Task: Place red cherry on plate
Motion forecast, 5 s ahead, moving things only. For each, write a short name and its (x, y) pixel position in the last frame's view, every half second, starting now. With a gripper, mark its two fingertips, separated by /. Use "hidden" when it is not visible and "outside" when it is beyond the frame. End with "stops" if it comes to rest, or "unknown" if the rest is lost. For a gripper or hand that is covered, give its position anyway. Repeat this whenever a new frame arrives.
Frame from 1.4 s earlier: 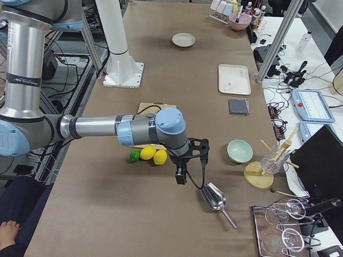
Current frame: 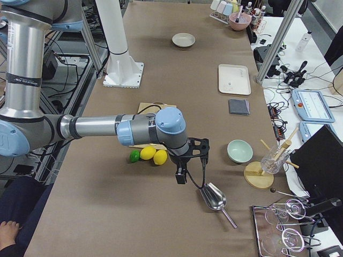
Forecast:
robot's left gripper: outside/(188, 5) outside/(188, 5) outside/(188, 5) outside/(189, 4) outside/(189, 1) outside (192, 10)/(191, 13) (188, 28)/(186, 32) (186, 33)/(184, 36) (184, 35)/(183, 37) (183, 36)/(183, 36)

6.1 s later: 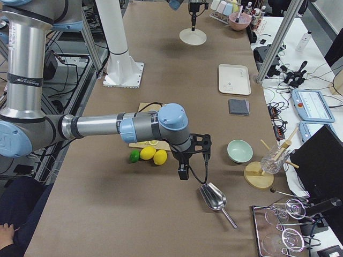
round cream plate: (193, 36) (178, 60) (172, 67) (166, 71) (161, 75) stops
robot's left gripper: (192, 32)/(192, 32) (178, 54)/(178, 54) (164, 65)/(164, 65) (162, 68)/(162, 68) (164, 67)/(163, 69) (171, 60)/(170, 64) (183, 49)/(182, 53) (192, 33)/(191, 37) (195, 15)/(194, 19) (193, 6)/(190, 11) (189, 3)/(186, 8)

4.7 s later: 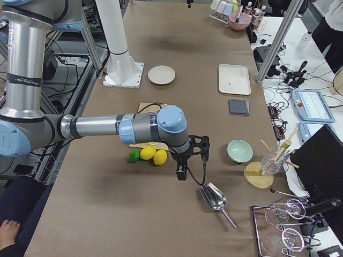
robot's left gripper: (191, 4)/(188, 9) (187, 1)/(184, 6) outside/(184, 3) stops
robot's right gripper: (187, 158)/(185, 178) (186, 159)/(184, 179) (187, 156)/(185, 175) (191, 129)/(191, 147) (184, 102)/(185, 118) (177, 93)/(181, 106) (169, 94)/(172, 105) (165, 98)/(168, 108) (164, 105)/(167, 114) (162, 109)/(165, 119) (159, 108)/(162, 118)

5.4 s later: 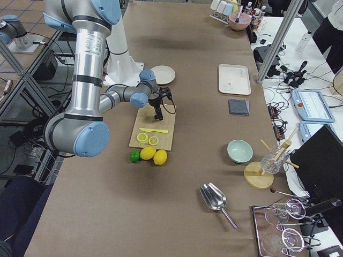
pair of dark red cherries: (158, 115) (161, 112) (164, 109) (168, 102) (176, 77) (172, 74) (167, 75) (161, 77) hidden hidden (159, 77)
robot's right gripper: (158, 111)/(161, 120) (159, 114)/(161, 119) (161, 114)/(162, 117) (172, 103)/(173, 106) (180, 76)/(180, 79) (175, 59)/(176, 63) (164, 66)/(165, 69) (161, 71)/(162, 75) (165, 75)/(167, 83) (178, 97)/(180, 107) (181, 126)/(182, 139)

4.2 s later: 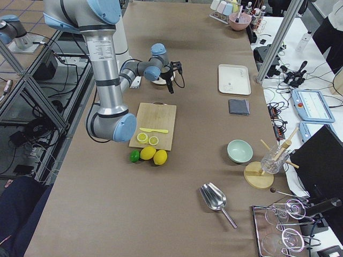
robot's left gripper: outside/(186, 3) outside/(186, 3) outside stops
robot's right gripper: (170, 83)/(172, 92) (181, 106)/(182, 117) (182, 137)/(183, 151) (182, 160)/(183, 177) (180, 172)/(180, 190) (180, 172)/(181, 191) (183, 170)/(183, 189) (183, 171)/(184, 191) (184, 174)/(184, 193) (186, 174)/(189, 194) (186, 175)/(190, 195)

